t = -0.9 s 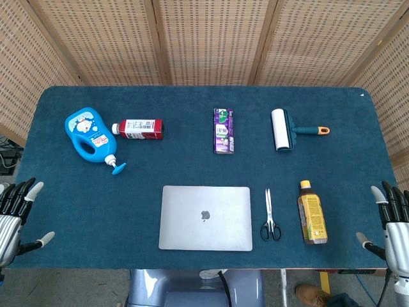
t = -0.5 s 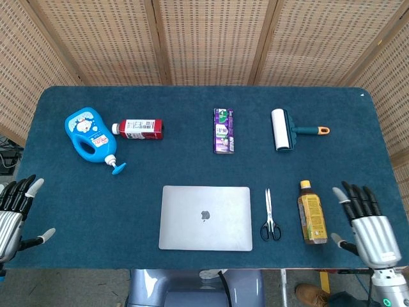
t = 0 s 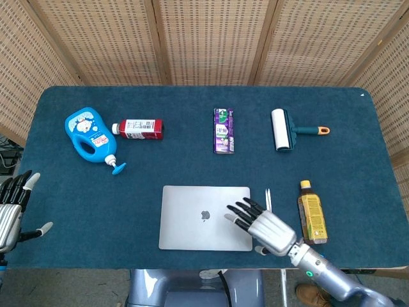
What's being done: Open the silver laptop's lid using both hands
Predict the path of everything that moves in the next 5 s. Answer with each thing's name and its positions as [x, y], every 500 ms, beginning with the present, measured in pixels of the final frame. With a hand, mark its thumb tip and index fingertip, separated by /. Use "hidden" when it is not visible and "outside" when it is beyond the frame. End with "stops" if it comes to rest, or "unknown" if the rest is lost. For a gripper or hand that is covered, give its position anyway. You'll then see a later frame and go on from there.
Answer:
silver laptop: [206, 218] [206, 218] [206, 218] [205, 217] [203, 207] [203, 196] [204, 192] stops
left robot hand: [52, 223]/[39, 174] [54, 222]/[43, 173] [55, 221]/[44, 171] [55, 221]/[44, 171] [56, 221]/[44, 171] [67, 219]/[64, 171] [95, 209]/[112, 182] [124, 215]/[142, 204] [150, 219]/[165, 212] [162, 222]/[176, 215] [164, 223]/[180, 216]
right robot hand: [256, 248]/[225, 216] [219, 255]/[185, 231] [214, 251]/[182, 232] [211, 249]/[180, 232] [211, 239]/[181, 223] [214, 220]/[186, 202] [217, 206]/[191, 183] [217, 201]/[192, 176] [217, 198]/[193, 173] [217, 193]/[194, 168] [213, 173]/[192, 147]

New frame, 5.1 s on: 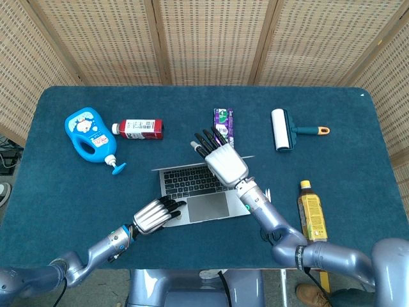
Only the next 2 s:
silver laptop: [203, 191] [201, 179] [201, 176] [201, 179] [201, 180]
left robot hand: [164, 223]/[180, 216] [167, 225]/[183, 217] [167, 225]/[183, 217] [163, 225]/[183, 207] [123, 223]/[140, 190]
right robot hand: [212, 168]/[192, 143] [209, 149]/[192, 122] [207, 143]/[191, 115] [218, 151]/[200, 115] [269, 171]/[255, 130]

